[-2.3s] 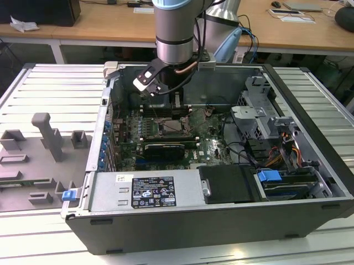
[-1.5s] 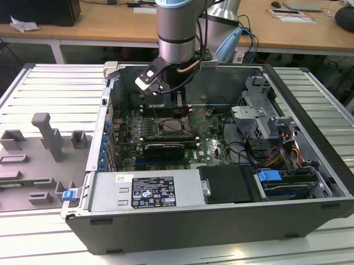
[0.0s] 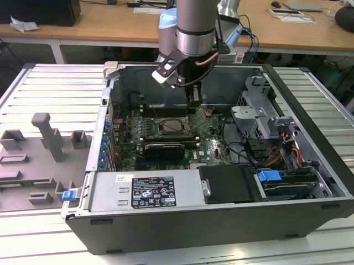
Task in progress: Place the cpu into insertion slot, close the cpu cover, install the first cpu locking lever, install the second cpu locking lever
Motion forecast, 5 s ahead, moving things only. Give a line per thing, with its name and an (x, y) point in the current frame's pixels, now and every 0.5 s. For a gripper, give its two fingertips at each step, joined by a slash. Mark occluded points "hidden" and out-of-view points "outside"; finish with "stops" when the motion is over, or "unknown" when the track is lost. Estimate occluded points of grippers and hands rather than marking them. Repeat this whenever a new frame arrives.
gripper: (194, 120)/(194, 120) (198, 118)/(198, 118) (202, 118)/(202, 118) (205, 118)/(205, 118) (208, 118)/(208, 118) (210, 119)/(210, 118) (213, 119)/(213, 119) (214, 121)/(213, 121) (212, 122)/(212, 122) (209, 122)/(209, 122) (207, 122)/(207, 122)

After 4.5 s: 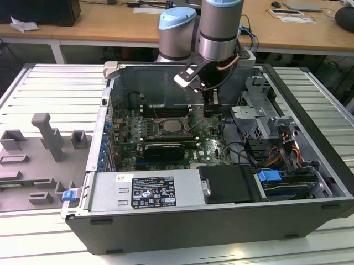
metal CPU socket cover: (193, 119) (192, 118) (190, 117) (188, 116) (185, 116) (180, 119) (173, 125) stops
gripper: (209, 122)/(209, 122) (207, 122)/(207, 122) (203, 122)/(203, 122) (200, 122)/(200, 122) (195, 123)/(195, 123) (193, 123)/(193, 123) (191, 123)/(191, 123) (185, 125)/(185, 125) (179, 125)/(179, 125) (176, 126)/(176, 125) (175, 126)/(175, 125)

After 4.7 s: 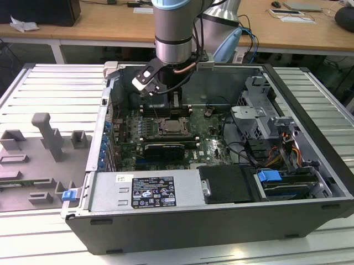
gripper: (175, 126)/(175, 125) (175, 126)/(175, 125) (175, 124)/(175, 123) (174, 119)/(174, 119) (172, 118)/(172, 117) (173, 114)/(173, 114) stops

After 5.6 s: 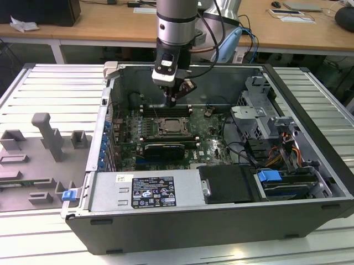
gripper: (172, 114)/(171, 114) (172, 114)/(171, 114) (171, 114)/(171, 114) (171, 114)/(171, 114) (171, 115)/(171, 115) (171, 115)/(170, 115) (171, 115)/(170, 115) (166, 116)/(166, 116) (163, 115)/(162, 115) (158, 116)/(158, 116) (154, 117)/(154, 117)

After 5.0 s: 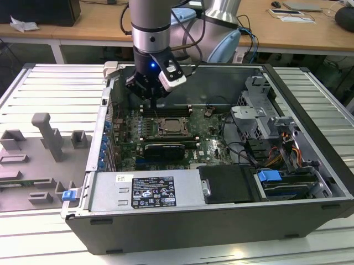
metal CPU locking lever: (154, 110) (154, 110) (154, 110) (154, 110) (155, 110) (155, 110) (164, 112) (169, 113) stops
gripper: (154, 117)/(154, 117) (150, 117)/(150, 117) (147, 117)/(147, 117) (147, 115)/(146, 115) (147, 114)/(147, 114) (151, 114)/(150, 114) (159, 114)/(159, 114) (164, 115)/(164, 115) (166, 117)/(166, 117) stops

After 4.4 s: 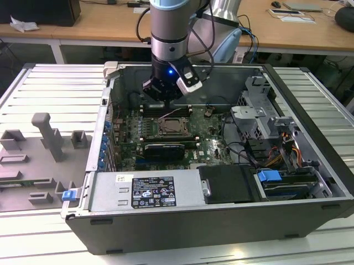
gripper: (167, 116)/(167, 116) (169, 117)/(168, 117) (170, 117)/(170, 117) (171, 117)/(171, 117) (173, 117)/(172, 117) (174, 117)/(174, 117) (176, 118)/(176, 118) (177, 120)/(176, 120) (177, 121)/(177, 121) stops

